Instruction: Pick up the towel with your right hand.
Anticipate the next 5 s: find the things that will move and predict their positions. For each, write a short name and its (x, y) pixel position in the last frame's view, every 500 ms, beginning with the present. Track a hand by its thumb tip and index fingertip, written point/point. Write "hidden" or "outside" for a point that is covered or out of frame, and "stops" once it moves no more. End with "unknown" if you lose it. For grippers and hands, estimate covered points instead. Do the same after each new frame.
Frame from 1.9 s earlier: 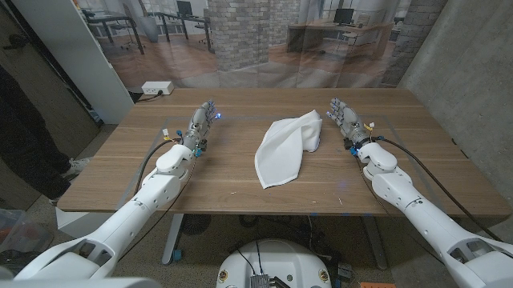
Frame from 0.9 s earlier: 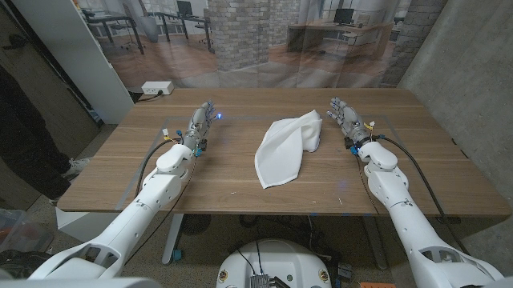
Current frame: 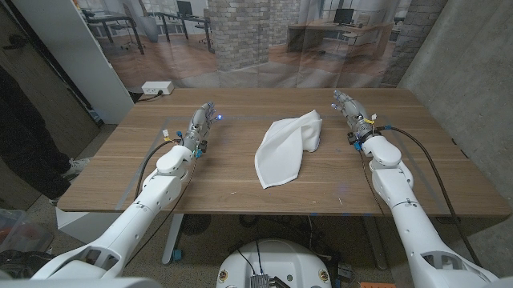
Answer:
right hand: (332, 105)/(335, 91) (333, 100)/(334, 86) (333, 96)/(332, 82) (330, 92)/(328, 78) (326, 88)/(324, 74) (322, 86)/(322, 72) (318, 85)/(319, 72) (313, 88)/(313, 73) (307, 90)/(309, 76) (302, 95)/(305, 78) (299, 99)/(301, 81)

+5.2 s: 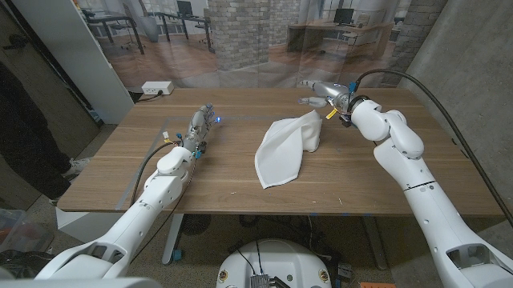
right hand: (298, 101)/(300, 82) (298, 106)/(299, 86) (299, 112)/(298, 90) (300, 116)/(300, 95) (301, 118)/(301, 98) (302, 122)/(303, 102) (303, 125)/(305, 106) (305, 126)/(305, 111) (307, 126)/(306, 115) (310, 128)/(309, 121) (315, 124)/(312, 122)

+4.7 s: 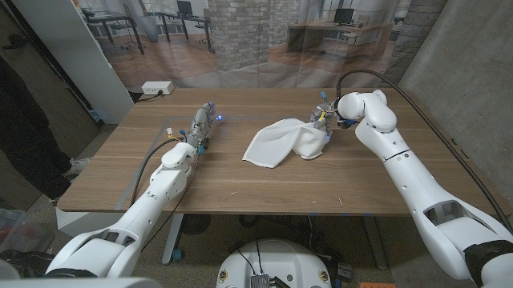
white towel: (285, 141) (288, 137) (288, 134) (288, 128) (290, 123) (292, 118) (294, 113) (296, 108) (300, 102) (301, 96) (303, 91)
right hand: (313, 126)/(311, 122) (315, 123)/(312, 122) (315, 119)/(311, 118) (314, 112)/(311, 113) (315, 105)/(312, 108) (316, 99)/(313, 103) (317, 93)/(314, 98) (317, 87)/(315, 93) (321, 81)/(318, 87) (324, 76)/(321, 83) (327, 72)/(324, 78)

